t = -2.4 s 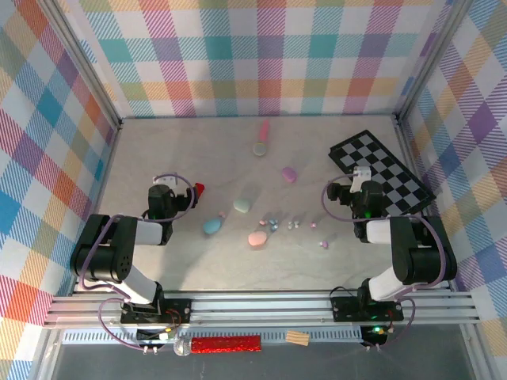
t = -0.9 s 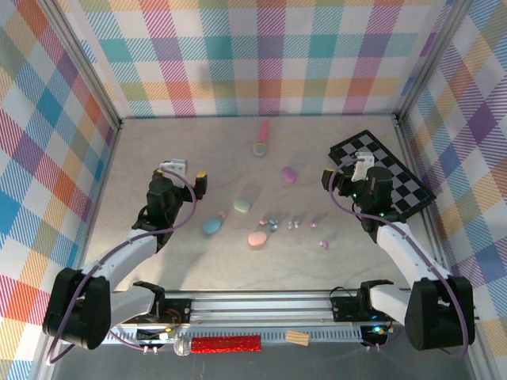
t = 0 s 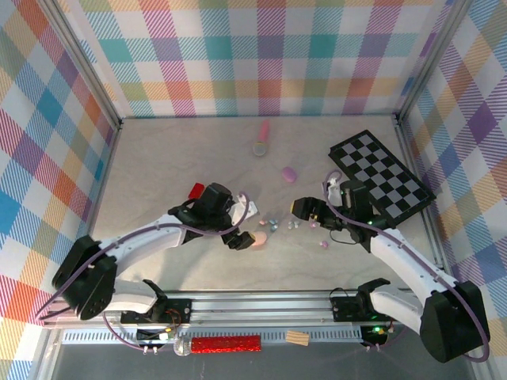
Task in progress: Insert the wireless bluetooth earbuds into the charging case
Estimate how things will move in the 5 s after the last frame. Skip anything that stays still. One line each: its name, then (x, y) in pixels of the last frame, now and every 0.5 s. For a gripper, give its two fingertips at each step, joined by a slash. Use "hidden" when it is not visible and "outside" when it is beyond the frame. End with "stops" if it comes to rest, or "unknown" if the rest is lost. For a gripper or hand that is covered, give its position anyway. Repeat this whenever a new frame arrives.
pink charging case: (257, 238) (257, 238) (257, 238) (261, 235) (269, 229) (280, 224) (284, 222) (287, 214) (292, 197) (292, 192) (293, 191)
robot's left gripper: (243, 217)/(253, 238) (258, 230)/(262, 248) (253, 233)/(256, 249) (254, 235)/(256, 245) (268, 221)/(270, 232) (279, 219)/(280, 230) (281, 219)/(282, 230) (283, 201)/(291, 225) (287, 189)/(295, 207) (292, 185)/(297, 204) (294, 186)/(297, 201)
robot's right gripper: (292, 208)/(310, 215) (293, 215)/(310, 224) (294, 217)/(312, 226) (296, 218)/(313, 227) (293, 223)/(305, 231) (286, 223)/(293, 230) (284, 219)/(287, 223) (291, 208)/(292, 212) (297, 194)/(297, 198) (298, 190)/(298, 195) (300, 190)/(299, 195)

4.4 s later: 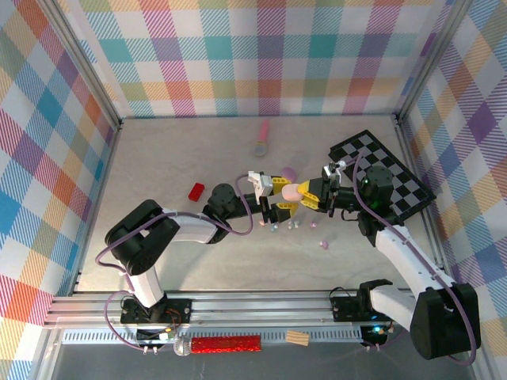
pink charging case: (292, 192) (293, 192) (294, 191) (295, 191) (286, 187) (278, 184) (273, 183) (271, 184) (266, 183) (252, 178) (229, 166)
robot's left gripper: (292, 185)/(297, 204) (294, 187)/(297, 202) (294, 186)/(297, 201) (295, 188)/(297, 200) (295, 188)/(297, 198) (279, 182)/(281, 190) (273, 184)/(275, 192) (271, 186)/(273, 194) (269, 188)/(271, 197) (253, 182)/(257, 190) (228, 167)/(233, 174)
robot's right gripper: (298, 190)/(298, 194) (299, 190)/(299, 195) (300, 189)/(299, 194) (300, 189)/(300, 194) (301, 185)/(300, 201) (301, 180)/(314, 185) (279, 193)/(297, 178) (276, 188)/(295, 174) (274, 180)/(295, 168) (287, 189)/(308, 183) (267, 223)/(289, 214)

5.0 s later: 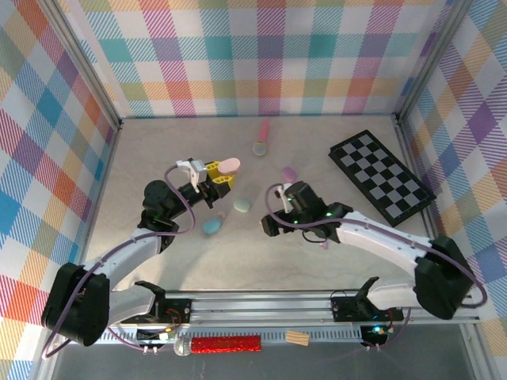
pink charging case: (229, 166) (226, 166) (229, 170) (238, 179) (239, 181) (239, 180) (239, 179) (240, 180) (242, 182) (244, 181) (246, 180)
robot's left gripper: (227, 166)/(233, 174) (216, 163)/(223, 170) (228, 171)/(233, 178) (238, 181)/(241, 189) (238, 182)/(241, 190) (239, 184)/(242, 193) (239, 183)/(242, 192) (240, 182)/(243, 190) (243, 187)/(245, 195) (246, 185)/(247, 198) (247, 182)/(249, 199)
robot's right gripper: (266, 223)/(289, 214) (256, 226)/(273, 214) (257, 212)/(275, 198) (245, 194)/(259, 178) (245, 188)/(260, 175) (246, 171)/(264, 160) (244, 172)/(261, 160) (244, 176)/(260, 162) (244, 176)/(250, 168) (246, 178)/(247, 176) (249, 174)/(250, 172)

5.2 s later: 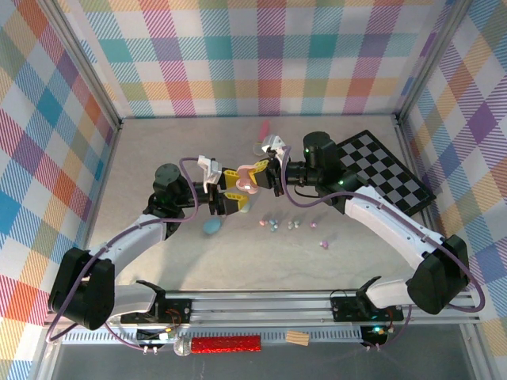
pink charging case: (247, 180) (247, 180) (247, 180) (247, 179) (246, 174) (233, 157) (222, 143) stops
robot's left gripper: (247, 181)/(249, 198) (248, 181)/(249, 195) (248, 183)/(249, 194) (248, 183)/(249, 192) (244, 177)/(246, 186) (230, 160)/(234, 168) (220, 146)/(225, 153) stops
robot's right gripper: (249, 174)/(250, 172) (248, 175)/(249, 173) (248, 175)/(249, 173) (246, 177)/(251, 168) (261, 178)/(271, 164) (256, 212)/(269, 199) (256, 223)/(269, 210) (258, 221)/(264, 212) (260, 223)/(263, 218) stops

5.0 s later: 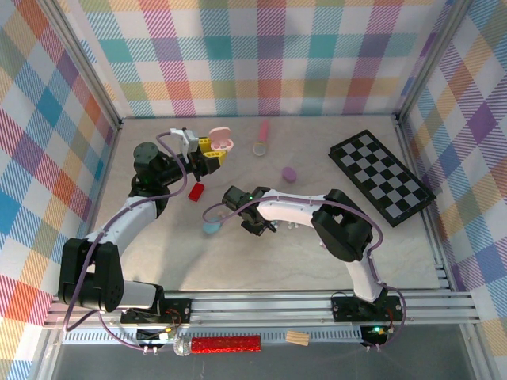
pink charging case: (221, 139) (219, 141) (222, 146) (234, 153) (247, 160) (253, 163) (257, 165) (258, 166) (258, 166) (259, 167) (244, 157)
first pink earbud: hidden hidden (275, 199) (273, 189) (271, 178) (264, 174) (256, 173) (253, 172) (253, 172) (254, 172) (240, 162)
robot's left gripper: (219, 143)/(224, 151) (218, 145)/(223, 153) (221, 150)/(226, 158) (233, 156)/(238, 164) (246, 164)/(251, 172) (255, 169)/(260, 177) (257, 170)/(261, 179) (256, 170)/(261, 178) (256, 170)/(261, 179) (257, 171)/(262, 179) (249, 163)/(255, 171)
robot's right gripper: (260, 224)/(263, 221) (260, 214)/(264, 212) (273, 196)/(276, 197) (273, 184)/(275, 186) (272, 176)/(274, 178) (259, 162)/(261, 163) (252, 166)/(255, 166) (252, 166)/(255, 167) (252, 166)/(257, 166) (253, 167)/(259, 167) (260, 176)/(268, 173)

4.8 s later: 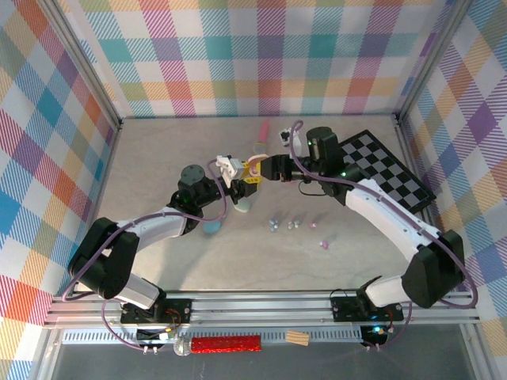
pink charging case: (258, 165) (223, 144) (198, 125) (198, 125) (198, 124) (196, 123) (197, 123) (197, 123) (197, 122) (204, 131) (215, 146)
first pink earbud: (254, 171) (219, 149) (196, 131) (196, 131) (196, 130) (195, 129) (195, 129) (196, 129) (196, 129) (202, 137) (213, 151)
robot's left gripper: (256, 169)/(261, 177) (221, 148)/(228, 154) (197, 130)/(205, 136) (197, 130)/(205, 135) (196, 129)/(204, 134) (196, 128)/(204, 134) (196, 129)/(204, 135) (196, 128)/(204, 134) (196, 127)/(204, 133) (196, 129)/(204, 135) (212, 148)/(219, 154)
robot's right gripper: (257, 168)/(265, 167) (251, 191)/(260, 188) (226, 212)/(236, 209) (223, 211)/(233, 209) (219, 204)/(230, 201) (211, 208)/(222, 204) (212, 214)/(223, 210) (215, 216)/(222, 213) (217, 218)/(222, 216) (225, 218)/(229, 217) (245, 203)/(250, 201)

